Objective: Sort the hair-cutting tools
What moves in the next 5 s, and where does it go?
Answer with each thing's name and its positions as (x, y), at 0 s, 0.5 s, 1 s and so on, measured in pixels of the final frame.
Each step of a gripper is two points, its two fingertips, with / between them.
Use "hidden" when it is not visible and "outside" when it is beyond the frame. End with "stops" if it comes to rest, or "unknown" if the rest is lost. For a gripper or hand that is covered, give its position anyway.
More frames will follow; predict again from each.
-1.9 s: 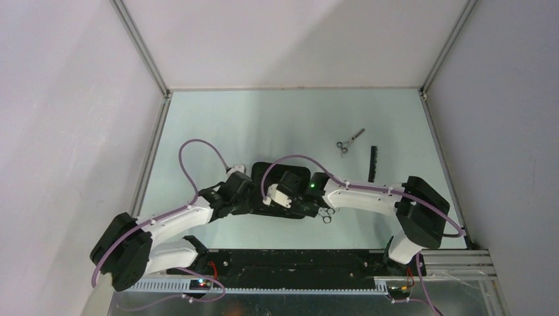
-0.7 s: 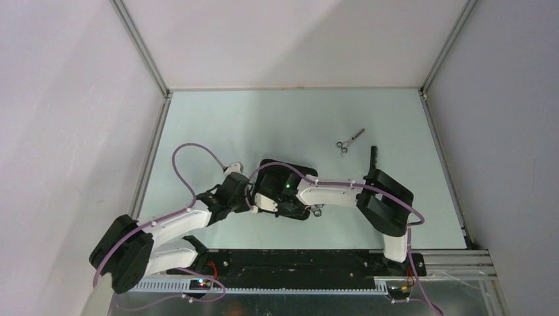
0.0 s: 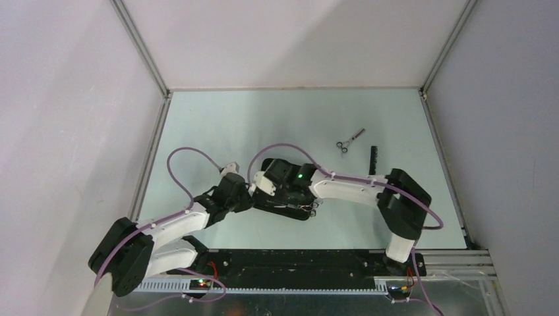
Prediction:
silver cutting scissors: (298, 208) (298, 208) (298, 208) (296, 208) (293, 208) (289, 207) (281, 204) stops
robot's left gripper: (250, 202)/(253, 201) (250, 202)/(252, 201) (250, 202)/(252, 201) (251, 200)/(254, 199) (252, 201)/(254, 200) (253, 198)/(255, 198) (255, 197)/(256, 197) (254, 197)/(255, 197) (242, 198)/(258, 192) (251, 188)/(256, 186) (253, 189)/(253, 189)
robot's right gripper: (290, 201)/(291, 193) (315, 198)/(321, 194) (316, 211)/(323, 209) (313, 212)/(315, 212) (313, 213)/(313, 213) (306, 213)/(306, 213) (295, 210)/(295, 210) (296, 210)/(296, 210) (293, 208)/(293, 208) (294, 207)/(294, 207) (306, 207)/(306, 207)

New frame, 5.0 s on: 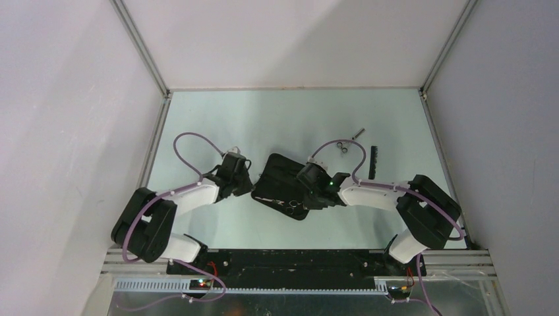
silver cutting scissors: (281, 203) (280, 201) (279, 202) (281, 200) (282, 200) (283, 200) (285, 201) (286, 201) (288, 201) (294, 200) (296, 199)
robot's left gripper: (253, 188)/(253, 188) (254, 191)/(254, 191) (254, 191)/(254, 191) (254, 191)/(254, 191) (254, 192)/(254, 192) (254, 192)/(254, 192) (254, 192)/(254, 192) (254, 192)/(254, 192) (252, 194)/(257, 193) (257, 197)/(265, 196) (258, 198)/(269, 197)
robot's right gripper: (306, 207)/(306, 207) (280, 196)/(288, 190) (275, 200)/(278, 192) (278, 199)/(279, 196) (280, 196)/(281, 194) (283, 197)/(284, 195) (284, 198)/(284, 196) (282, 199)/(283, 197) (283, 199)/(285, 195) (296, 177)/(303, 172) (337, 144)/(350, 145)

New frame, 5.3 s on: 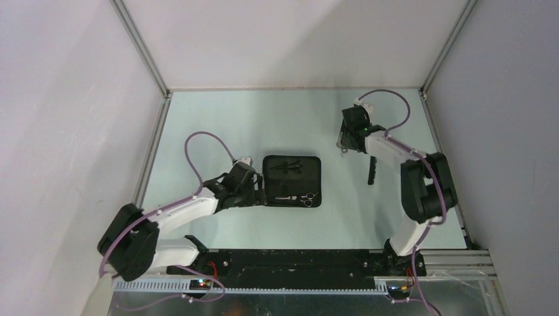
silver thinning shears: (349, 141) (349, 142) (348, 149) (350, 180) (339, 209) (336, 215) (335, 215) (335, 215) (330, 216) (314, 219) (304, 223)
robot's left gripper: (245, 201)/(265, 199) (228, 193)/(251, 189) (224, 192)/(248, 188) (236, 178)/(259, 175) (251, 180)/(274, 179) (267, 185)/(290, 186) (315, 189)/(334, 195) (334, 203)/(346, 209) (335, 209)/(338, 211) (319, 216)/(319, 216) (305, 218)/(310, 222)
robot's right gripper: (344, 142)/(356, 145) (346, 149)/(352, 151) (348, 153)/(348, 153) (353, 188)/(353, 188) (342, 223)/(342, 223) (333, 214)/(348, 217) (374, 173)/(398, 186) (392, 169)/(418, 182) (394, 168)/(421, 182) (393, 168)/(419, 181) (388, 169)/(415, 181)

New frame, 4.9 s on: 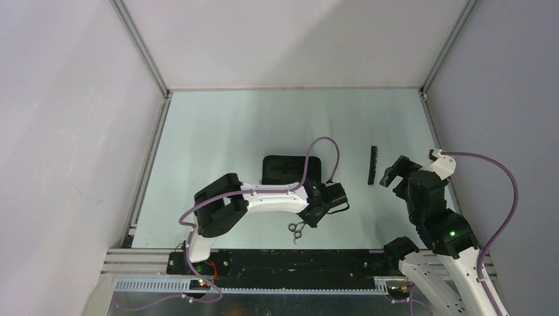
silver thinning shears: (304, 223) (296, 220) (267, 205) (247, 197) (255, 199) (258, 202) (260, 201) (260, 200) (262, 198) (273, 196) (273, 197)
robot's left gripper: (305, 218)/(310, 223) (302, 222)/(302, 222) (268, 200)/(268, 200) (253, 194)/(253, 194) (260, 197)/(260, 197) (262, 199)/(262, 199) (264, 198)/(264, 198) (264, 198)/(264, 198) (264, 198)/(264, 198) (278, 196)/(278, 196) (274, 178)/(282, 194)
robot's right gripper: (388, 169)/(415, 181) (378, 170)/(405, 179) (352, 177)/(375, 182) (324, 186)/(337, 188) (317, 186)/(325, 187) (320, 186)/(320, 186) (319, 186)/(319, 186) (319, 186)/(319, 186) (318, 184)/(318, 184) (313, 187)/(313, 187) (311, 188)/(311, 188)

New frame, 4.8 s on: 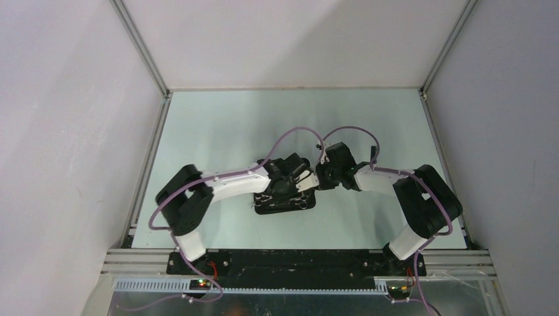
robot's left gripper: (277, 186)/(281, 199) (253, 184)/(265, 192) (242, 202)/(253, 204) (249, 209)/(249, 209) (254, 207)/(254, 207) (256, 206)/(256, 206) (253, 197)/(253, 197) (250, 190)/(252, 192) (244, 179)/(263, 185) (241, 189)/(259, 192) (242, 194)/(256, 196)

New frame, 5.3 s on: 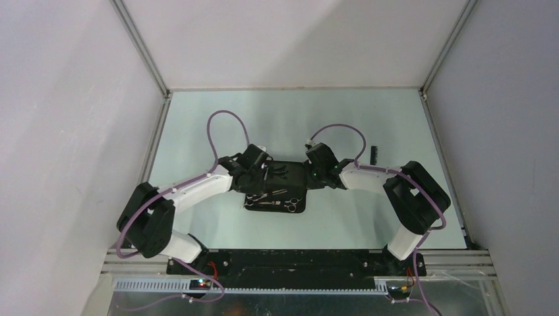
black tool case: (277, 186) (277, 186) (276, 186) (274, 187) (273, 192) (274, 196) (274, 195) (276, 195) (276, 201) stops
silver cutting scissors: (279, 204) (279, 204) (279, 204) (279, 205) (281, 209) (284, 210) (285, 209) (287, 208) (291, 212) stops
silver thinning shears: (266, 195) (265, 196) (265, 197) (266, 199) (269, 202) (272, 206) (273, 205) (278, 205) (281, 209) stops
robot's left gripper: (250, 191)/(261, 192) (257, 196)/(262, 198) (258, 199)/(260, 200) (260, 201)/(260, 201) (262, 208)/(262, 208) (267, 211)/(267, 211) (266, 206)/(266, 206) (279, 207)/(279, 207) (290, 194)/(290, 195) (262, 172)/(281, 184) (197, 170)/(224, 166)
robot's right gripper: (306, 186)/(306, 186) (306, 186)/(306, 186) (305, 185)/(305, 185) (303, 183)/(303, 183) (299, 183)/(299, 183) (298, 181)/(298, 181) (299, 180)/(299, 180) (298, 179)/(298, 179) (295, 182)/(295, 182) (297, 175)/(308, 173) (340, 159)/(364, 164)

